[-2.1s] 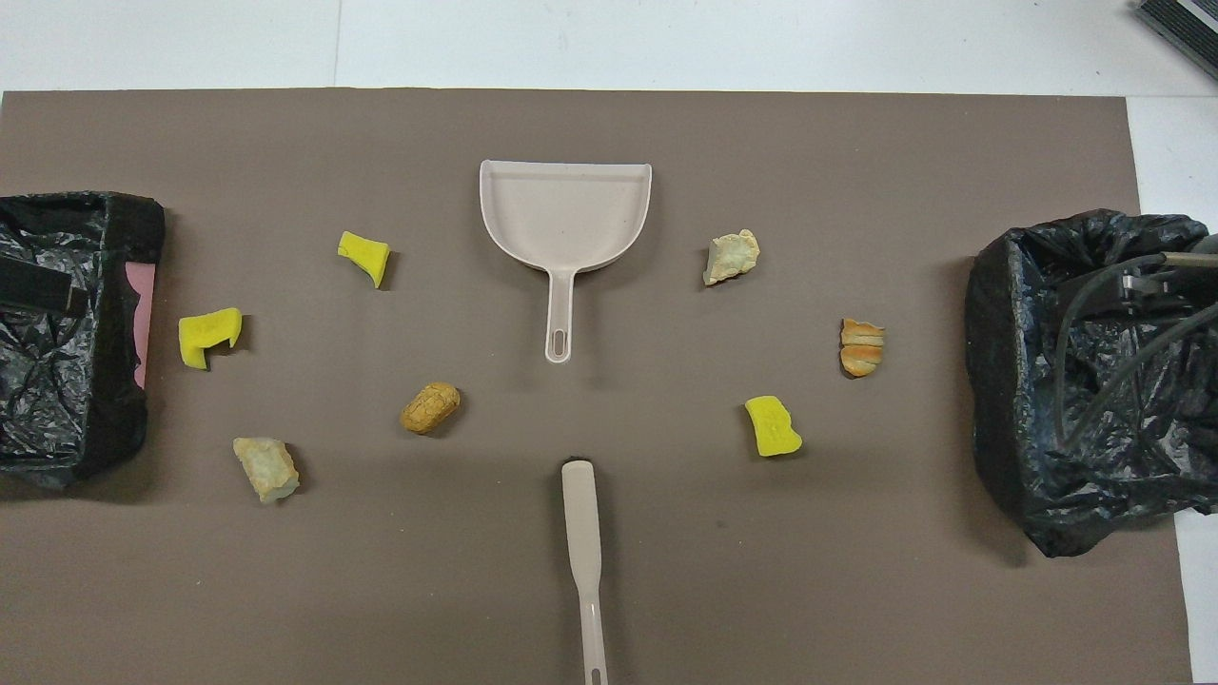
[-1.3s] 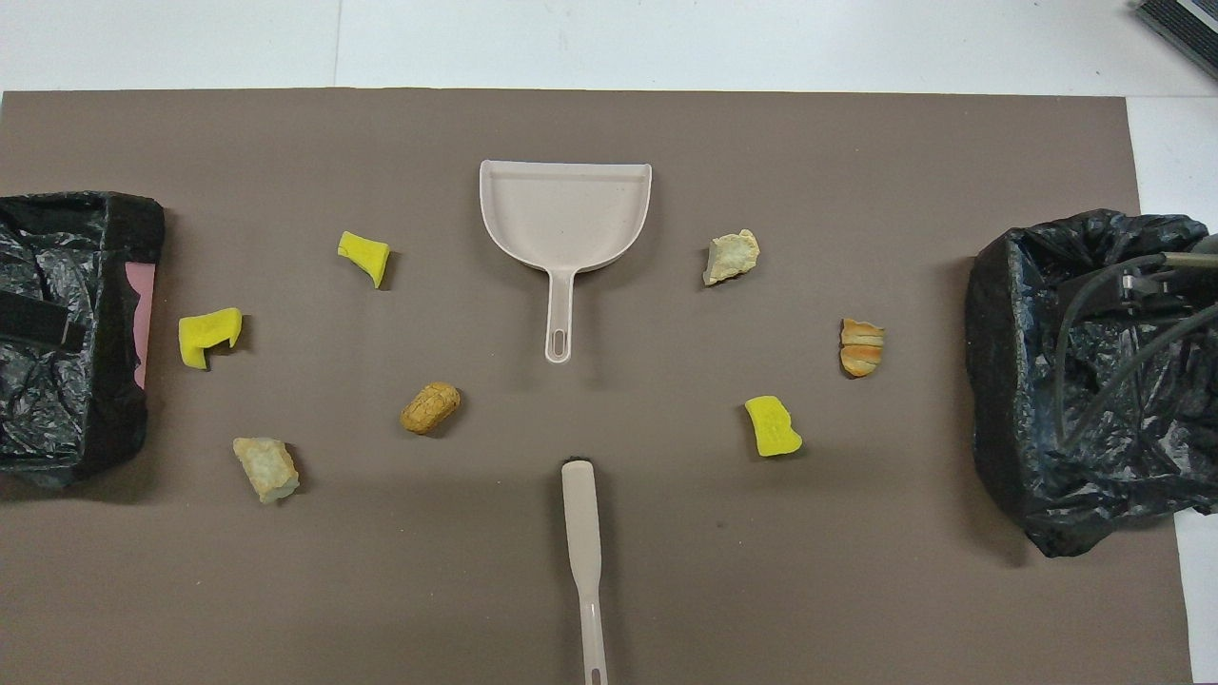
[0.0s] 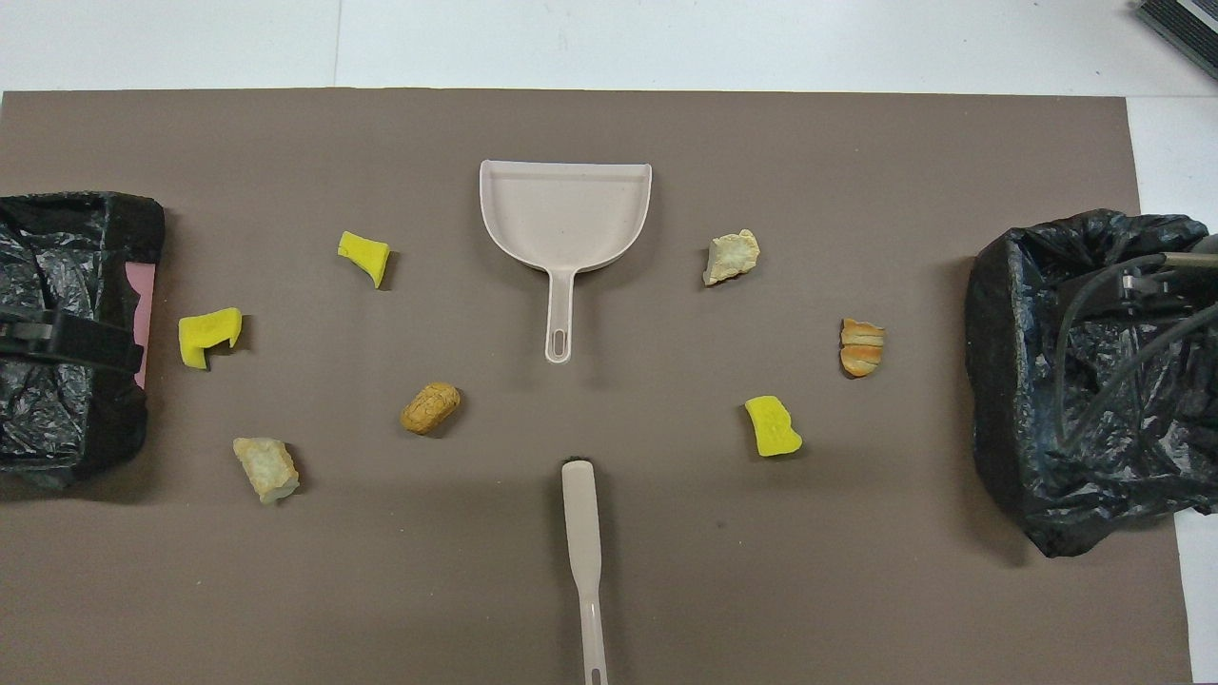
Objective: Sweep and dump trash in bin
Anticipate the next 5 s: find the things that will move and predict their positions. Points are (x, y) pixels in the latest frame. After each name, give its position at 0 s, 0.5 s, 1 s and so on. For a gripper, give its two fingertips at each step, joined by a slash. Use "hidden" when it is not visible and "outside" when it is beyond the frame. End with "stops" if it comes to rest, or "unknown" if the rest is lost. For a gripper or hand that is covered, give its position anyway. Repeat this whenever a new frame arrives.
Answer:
beige dustpan: (563, 236) (563, 236) (563, 236) (563, 236) (563, 236) (563, 236) (563, 236) (563, 236) (563, 236) (575, 238) (588, 231)
beige hand brush: (584, 567) (584, 567) (584, 567) (584, 567) (584, 567) (589, 567) (578, 552) (449, 498) (326, 419) (210, 366) (175, 365)
robot's left gripper: (124, 357)/(13, 348) (337, 460)/(238, 446) (483, 555)/(393, 542) (593, 611)/(511, 603) (628, 633)/(555, 628) (608, 642)/(574, 640) (587, 634)/(566, 634) (473, 568)/(450, 571) (346, 481)/(322, 485) (220, 425)/(195, 428) (177, 416)/(153, 418)
robot's right gripper: (1156, 329)/(1055, 319) (1156, 329)/(1055, 319) (1156, 333)/(1055, 323) (1088, 323)/(993, 330) (899, 295)/(816, 302) (738, 298)/(662, 292) (628, 293)/(556, 282) (587, 309)/(529, 300) (585, 310)/(545, 304) (577, 311)/(553, 307) (600, 303)/(574, 303)

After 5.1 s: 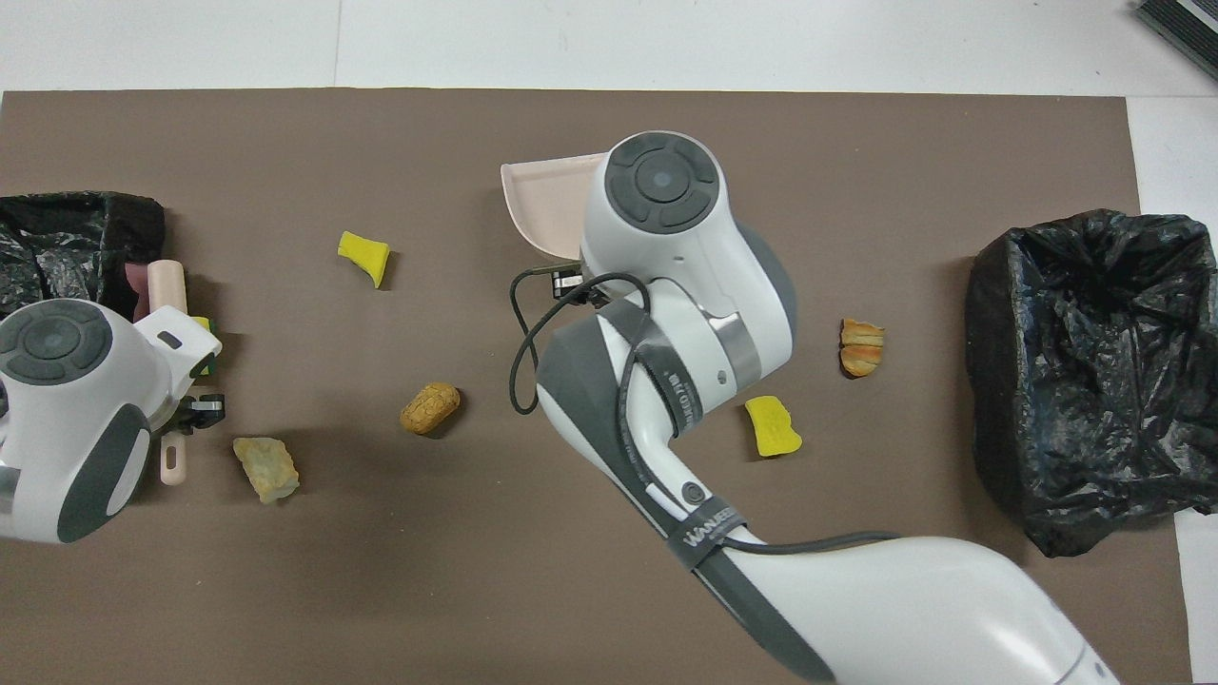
beige dustpan: (592, 228) (613, 219) (622, 300) (617, 351) (606, 374) (599, 378) (583, 383) (569, 386) stops
beige hand brush: (169, 367) (261, 368) (337, 378) (303, 426) (263, 478) (246, 510) (282, 476) (336, 446) (420, 437) (486, 442) (459, 412)
L-shaped yellow sponge piece: (200, 337) (289, 340) (387, 362) (388, 363) (388, 363) (388, 363) (388, 363) (411, 354) (470, 334) (516, 321) (503, 317)
pale bread chunk: (266, 468) (266, 468) hidden hidden hidden (277, 458) (305, 418) (359, 387) (455, 383) (531, 394) (531, 394)
brown nugget: (432, 407) (432, 407) (432, 407) (432, 407) (432, 407) (432, 407) (432, 407) (439, 409) (486, 417) (560, 430) (561, 430)
robot's left gripper: (182, 423)/(158, 426) (272, 424)/(249, 425) (349, 438)/(327, 438) (325, 488)/(301, 492) (293, 525)/(269, 534) (270, 583)/(247, 595) (301, 536)/(280, 548) (360, 492)/(339, 500) (425, 491)/(404, 493) (506, 498)/(486, 498) (467, 471)/(446, 471)
robot's right gripper: (622, 298)/(596, 299) (681, 287)/(658, 298) (713, 326)/(700, 346) (714, 344)/(713, 368) (685, 348)/(686, 373) (680, 353)/(681, 377) (666, 357)/(668, 380) (647, 366)/(648, 390) stops

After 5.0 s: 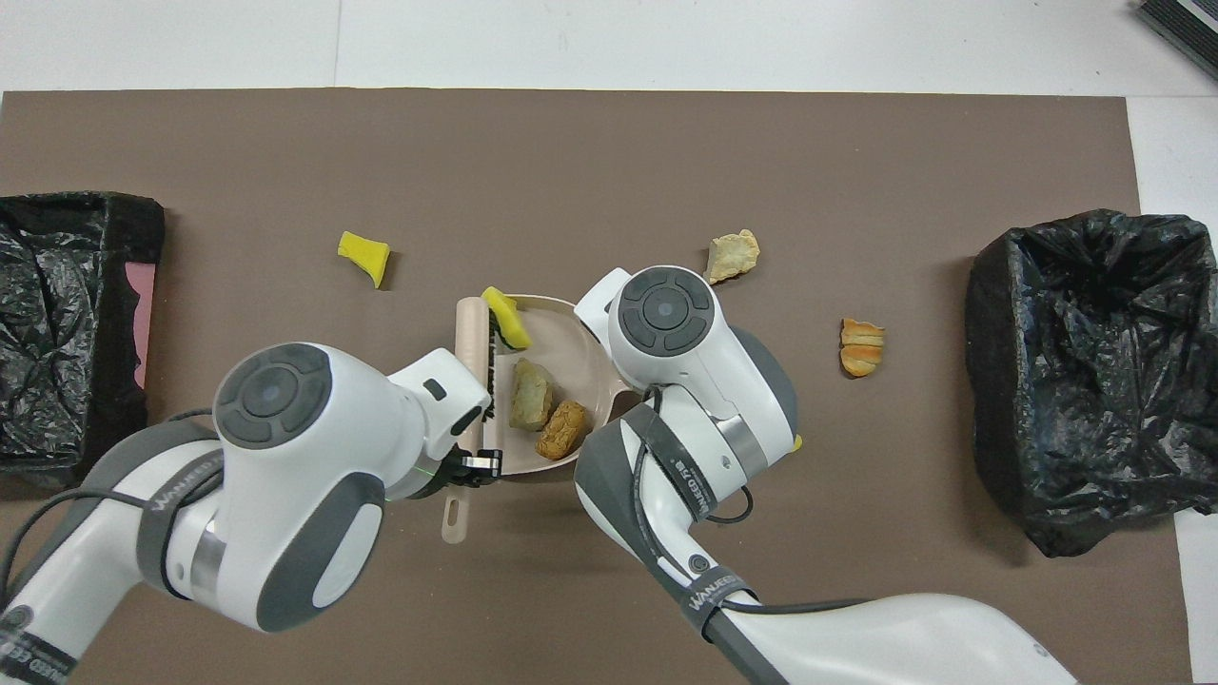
beige dustpan: (563, 384) (563, 384) (564, 383) (566, 381) (563, 382) (562, 382) (568, 384) (577, 384) (589, 377) (611, 347) (642, 314)
beige hand brush: (464, 415) (374, 371) (301, 302) (282, 244) (344, 290) (412, 368) (463, 389) (502, 365) (521, 341) (499, 355) (495, 413)
L-shaped yellow sponge piece: (506, 318) (453, 308) (453, 310) (453, 310) (456, 328) (472, 411) (506, 434) (527, 443) (547, 442) (576, 413) (608, 382)
small yellow sponge piece: (365, 257) (365, 257) (365, 257) (369, 260) (397, 296) (440, 390) (484, 407) (504, 416) (524, 416) (555, 384) (582, 346)
pale bread chunk: (531, 394) (531, 394) (532, 392) (534, 387) (530, 390) (528, 388) (542, 387) (556, 391) (570, 387) (593, 354) (625, 319)
brown nugget: (561, 430) (561, 430) (561, 429) (561, 427) (559, 432) (555, 432) (571, 432) (586, 430) (602, 422) (629, 395) (663, 365)
robot's left gripper: (474, 475)/(452, 475) (371, 435)/(349, 432) (281, 355)/(260, 349) (256, 301)/(237, 294) (322, 346)/(306, 335) (390, 430)/(375, 419) (450, 451)/(431, 446) (525, 430)/(504, 430) (546, 394)/(526, 399) (520, 395)/(500, 400) (513, 457)/(492, 462)
robot's right gripper: (650, 366)/(650, 390) (651, 367)/(651, 391) (653, 368)/(652, 392) (660, 381)/(656, 405) (655, 383)/(652, 406) (651, 381)/(648, 405) (657, 374)/(656, 398) (665, 359)/(668, 383) (682, 348)/(685, 372) (709, 327)/(711, 351) (738, 295)/(741, 319)

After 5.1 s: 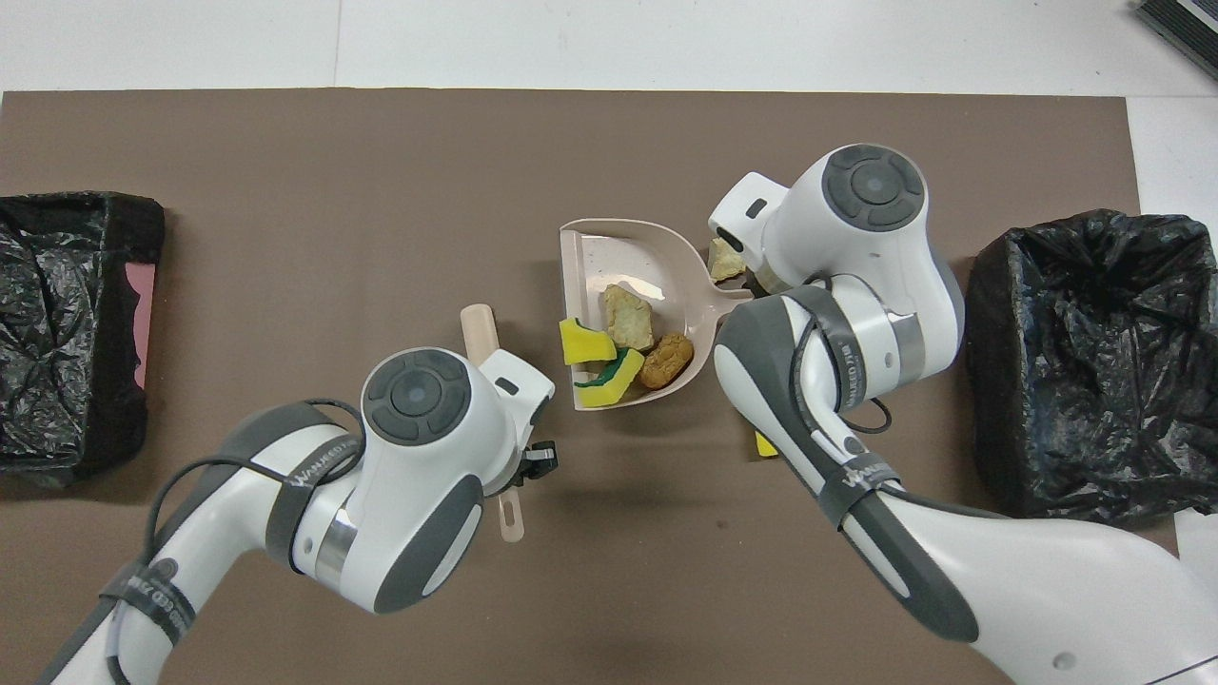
beige dustpan: (645, 310) (759, 263) (890, 266) (1041, 297) (1184, 330) (1194, 379) (1203, 391) (1202, 368) (1141, 359) (1024, 318) (903, 288)
beige hand brush: (495, 419) (534, 540) (558, 569) (562, 574) stops
L-shaped yellow sponge piece: (611, 379) (713, 333) (848, 338) (1019, 372) (1181, 406) (1185, 445) (1123, 448) (1098, 440) (1094, 441) (1094, 441) hidden
small yellow sponge piece: (584, 342) (690, 291) (825, 295) (994, 330) (1154, 366) (1159, 401) (1134, 409) (1126, 409) (1125, 409) (1125, 409) hidden
pale bread chunk: (628, 316) (738, 268) (872, 271) (1041, 301) (1201, 332) (1206, 374) (1143, 406) (1071, 403) (1071, 403) hidden hidden
brown nugget: (666, 362) (770, 322) (889, 323) hidden hidden hidden (1180, 472) (1130, 471) (1127, 470) (1127, 470) hidden
robot's left gripper: (515, 470)/(495, 474) (550, 602)/(528, 605) (573, 646)/(552, 648) (573, 648)/(552, 651) (595, 635)/(528, 644) (554, 503)/(476, 507) (393, 358)/(304, 349) (203, 298)/(94, 287) (123, 292)/(3, 278) (114, 291)/outside (113, 292)/outside
robot's right gripper: (745, 291)/(748, 315) (863, 256)/(864, 281) (1001, 255)/(1003, 281) (1204, 282)/(1208, 310) outside outside outside outside outside (1157, 329)/(1152, 359) (1020, 341)/(1006, 365)

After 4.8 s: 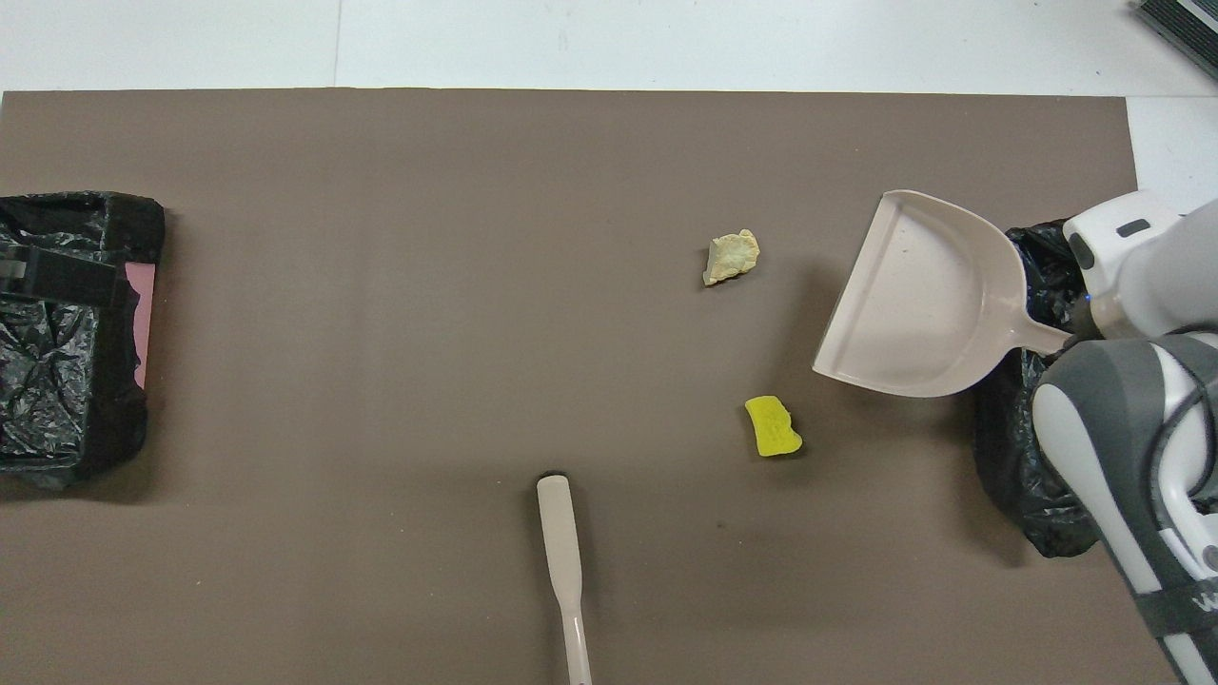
beige dustpan: (934, 301) (849, 280) (752, 282) (632, 289) (611, 286) (607, 276) stops
robot's left gripper: (113, 292)/outside (113, 292)/outside (113, 292)/outside (113, 292)/outside (113, 292)/outside (113, 292)/outside (113, 292)/outside (116, 295)/outside (260, 278)/(152, 254) (452, 273)/(360, 251) (620, 315)/(542, 304)
robot's right gripper: (1060, 335)/(1050, 361) (960, 353)/(940, 371) (811, 386)/(786, 395) (667, 386)/(641, 387) (623, 374)/(598, 373) (615, 365)/(591, 364) (631, 353)/(568, 349) (648, 387)/(574, 386) (612, 514)/(534, 523) (613, 634)/(540, 649) (604, 636)/(554, 645)

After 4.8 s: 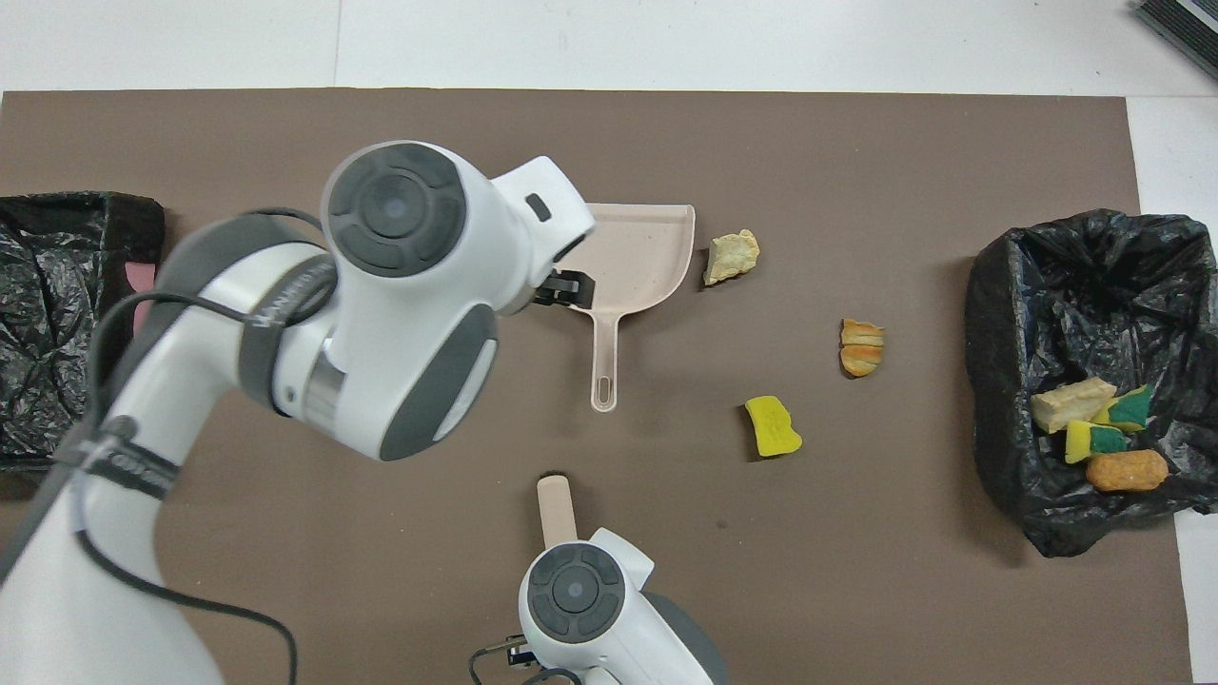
beige dustpan: (607, 274) (607, 274) (607, 274) (587, 247) (552, 237) (556, 280) (568, 313) (565, 346) (557, 375) stops
beige hand brush: (565, 578) (565, 578) (573, 572) (640, 535) (753, 486) (847, 481) (844, 485) (771, 490) (676, 470) (688, 437) (761, 397)
curved yellow sponge piece: (773, 426) (773, 426) (773, 426) (773, 426) (773, 426) (773, 426) (773, 426) (736, 420) (628, 405) (598, 401) (592, 397)
robot's left gripper: (566, 294)/(484, 281) (641, 345)/(569, 337) (628, 358)/(577, 352) (601, 343)/(578, 341) (507, 325)/(484, 315) (480, 342)/(464, 323) (481, 362)/(471, 341) (471, 386)/(464, 363) (462, 415)/(457, 392) stops
robot's right gripper: (603, 643)/(547, 655) (597, 636)/(562, 641) (593, 646)/(567, 649) (633, 611)/(612, 611) (769, 550)/(746, 549) (876, 528)/(853, 524) (860, 545)/(838, 542) (784, 551)/(764, 550) (680, 532)/(660, 532) (678, 505)/(656, 506) (800, 453)/(777, 456)

